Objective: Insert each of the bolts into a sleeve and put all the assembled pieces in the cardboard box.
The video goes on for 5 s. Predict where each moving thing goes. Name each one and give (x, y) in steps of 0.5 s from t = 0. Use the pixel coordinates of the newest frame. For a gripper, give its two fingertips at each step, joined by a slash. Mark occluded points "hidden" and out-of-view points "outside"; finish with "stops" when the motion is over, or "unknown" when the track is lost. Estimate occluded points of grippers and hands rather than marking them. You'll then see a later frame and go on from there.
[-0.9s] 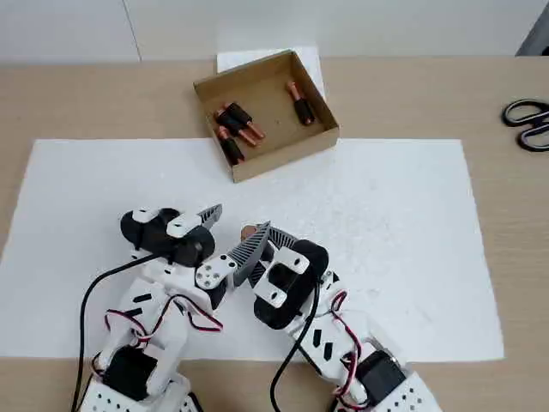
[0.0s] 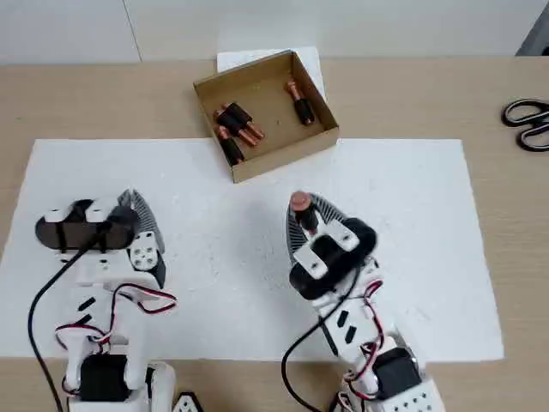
copper bolt with black sleeve: (305, 215) (333, 155) hidden hidden hidden hidden hidden (278, 112) stops
left gripper: (128, 190)/(135, 190) (151, 186)/(156, 187) (154, 189)/(159, 190) (154, 188)/(159, 189) (154, 188)/(159, 189) (154, 188)/(159, 189) (154, 188)/(159, 189) (154, 188)/(159, 189) (157, 194)/(163, 195) (168, 207)/(174, 207) (182, 222)/(188, 222)
right gripper: (289, 206)/(309, 193) (317, 150)/(342, 137) (291, 120)/(310, 110) (272, 99)/(289, 90) (269, 108)/(284, 100) (265, 108)/(292, 95) (233, 66)/(270, 45) (266, 68)/(328, 32) (341, 138)/(400, 110) (363, 199)/(400, 187) (330, 220)/(358, 210)

